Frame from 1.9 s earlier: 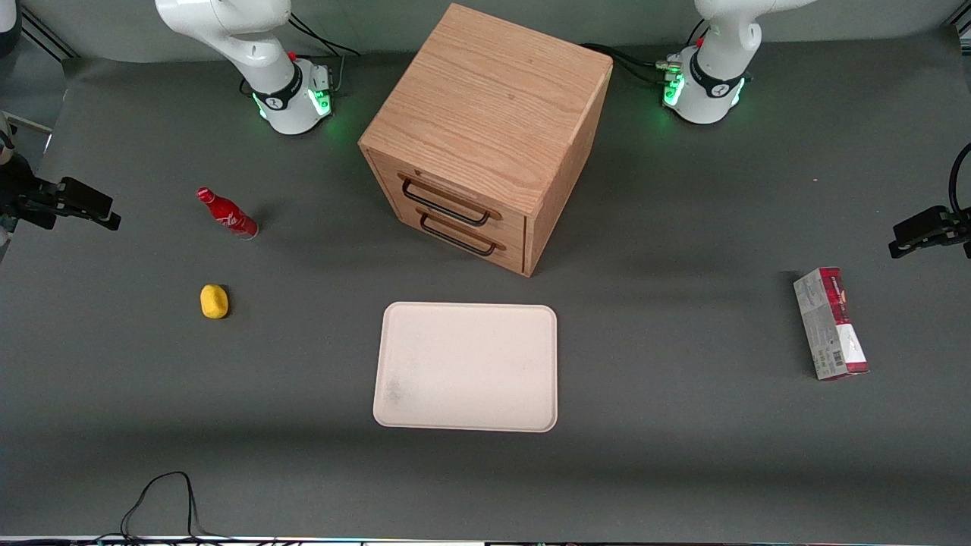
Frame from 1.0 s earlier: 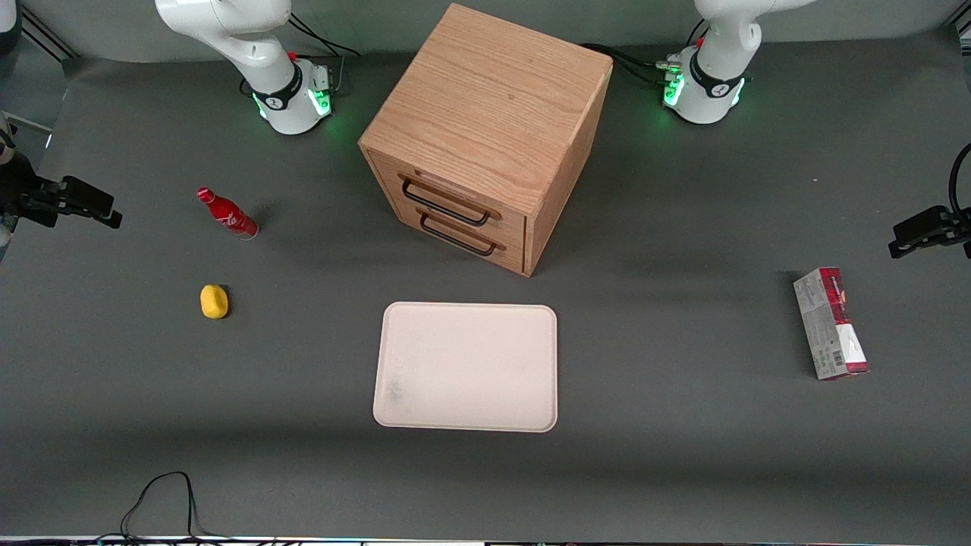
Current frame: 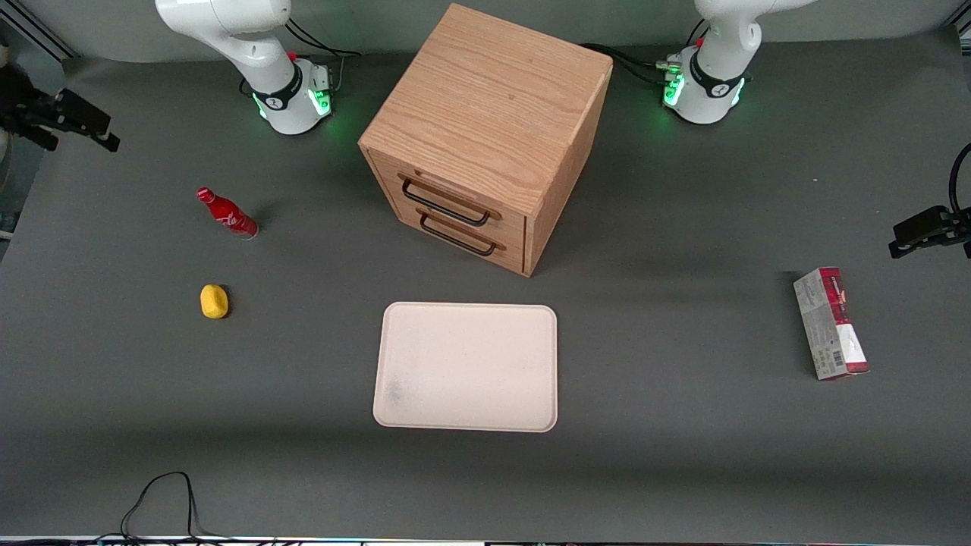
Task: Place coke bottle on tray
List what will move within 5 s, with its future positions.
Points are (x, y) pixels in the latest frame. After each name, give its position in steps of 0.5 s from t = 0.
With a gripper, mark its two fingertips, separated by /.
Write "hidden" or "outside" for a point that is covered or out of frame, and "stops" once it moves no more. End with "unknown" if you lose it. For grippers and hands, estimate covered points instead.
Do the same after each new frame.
gripper: (58, 147)/(115, 148) (86, 122)/(141, 121) (83, 125)/(134, 122) (115, 154)/(163, 150) (150, 176)/(194, 172) (172, 190)/(213, 187) (184, 202)/(224, 199) (188, 198)/(226, 195) (188, 198)/(225, 196) (192, 200)/(223, 198) (203, 201)/(216, 200)

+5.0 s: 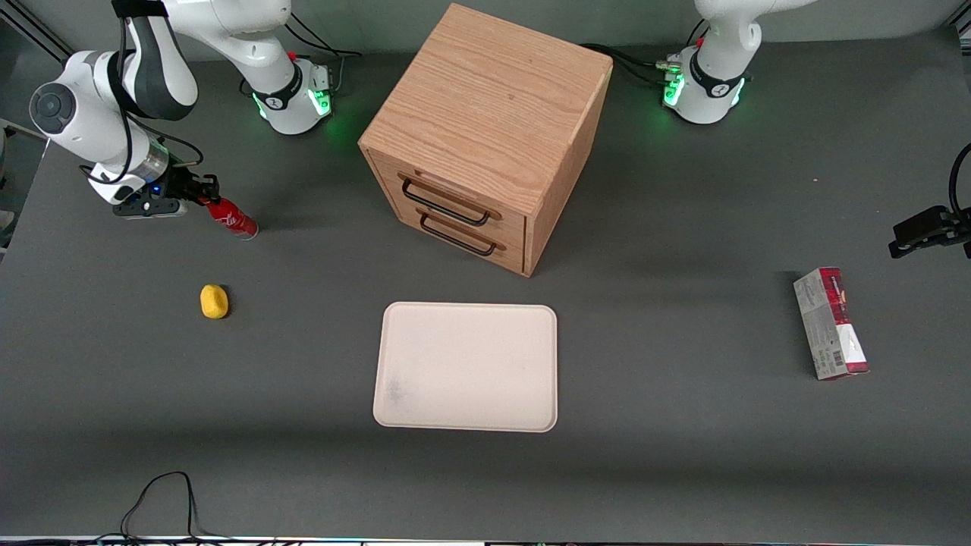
red coke bottle: (229, 215) (187, 207) (144, 198) (102, 190) (182, 263) (266, 318) (347, 321) (367, 346) (386, 368) (398, 381) (399, 382)
gripper: (203, 201)/(216, 200) (171, 200)/(185, 199) (89, 159)/(108, 157) (51, 162)/(73, 160) (122, 251)/(144, 245) (240, 314)/(259, 306) (328, 303)/(346, 294) (347, 343)/(364, 334) (368, 365)/(383, 357) (379, 375)/(393, 367) (369, 382)/(404, 363)

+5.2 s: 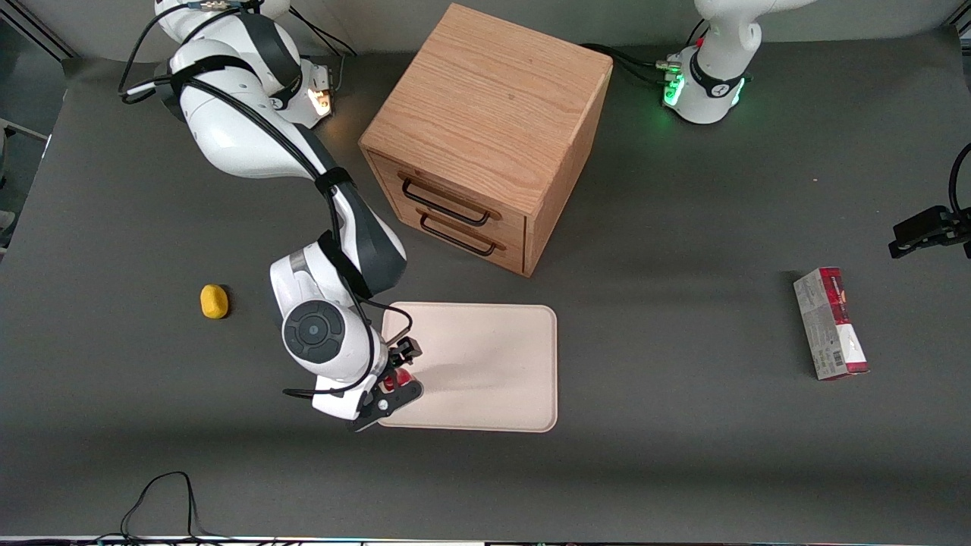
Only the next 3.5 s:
gripper: (365, 384)/(407, 361) (342, 365)/(390, 342) (282, 287)/(339, 263) (234, 239)/(298, 217) (156, 210)/(220, 197) (107, 195)/(167, 190) (73, 211)/(133, 211) (73, 217)/(131, 218)

